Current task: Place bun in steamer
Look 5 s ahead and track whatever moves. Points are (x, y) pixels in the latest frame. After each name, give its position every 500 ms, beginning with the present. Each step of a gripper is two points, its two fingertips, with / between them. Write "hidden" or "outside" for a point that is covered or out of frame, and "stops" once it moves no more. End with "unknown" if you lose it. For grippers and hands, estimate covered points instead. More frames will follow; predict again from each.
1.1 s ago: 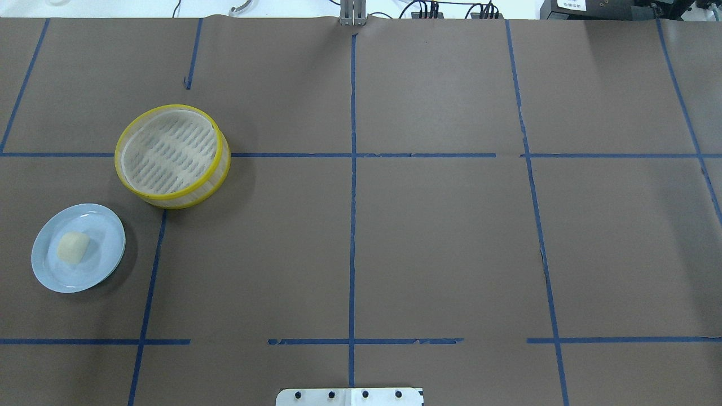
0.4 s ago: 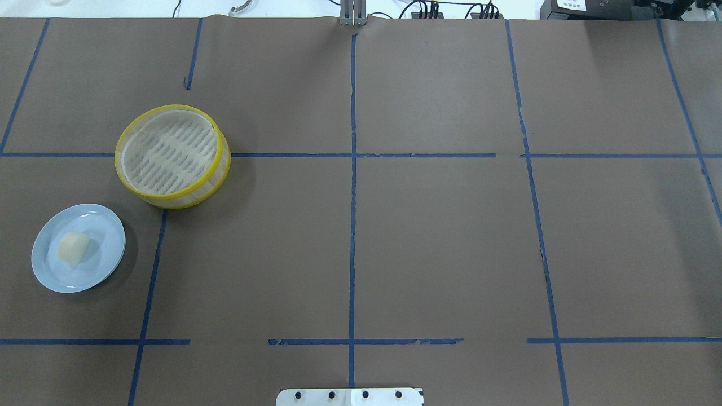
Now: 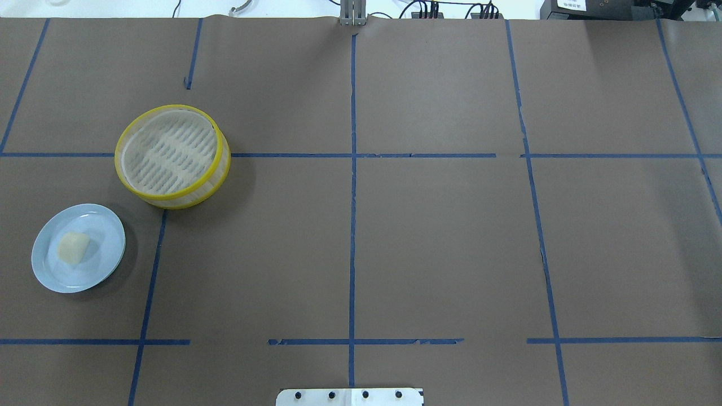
white bun: (73, 248) (73, 248) (73, 248) (73, 248) (73, 248) (74, 248) (76, 244) (85, 202) (114, 136) (163, 140) (168, 148)
robot's left gripper: outside outside/(36, 184) (22, 207)/(63, 211) (41, 240)/(81, 243) (50, 247)/(86, 249) (56, 247)/(84, 249) (68, 244)/(82, 245) (66, 188)/(79, 187) (113, 127)/(126, 125) (162, 148)/(176, 145) (168, 161)/(182, 158)

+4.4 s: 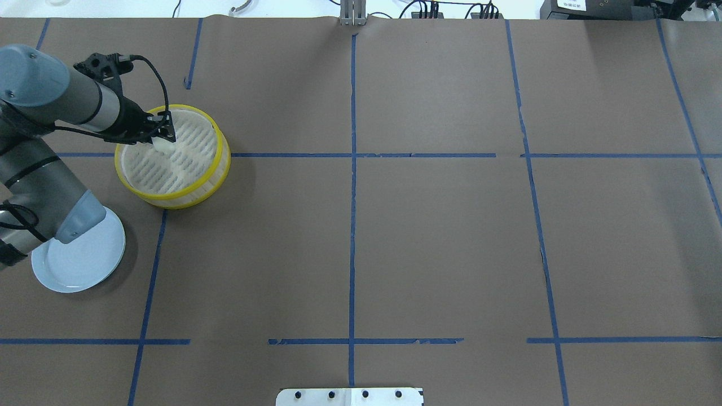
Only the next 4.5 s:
white bun: (162, 139) (167, 147) (172, 155) stops
robot's left gripper: (157, 141)/(170, 138) (169, 160)/(183, 157) (167, 163)/(182, 160) (160, 162)/(187, 156) (86, 131)/(128, 125) outside outside outside outside outside

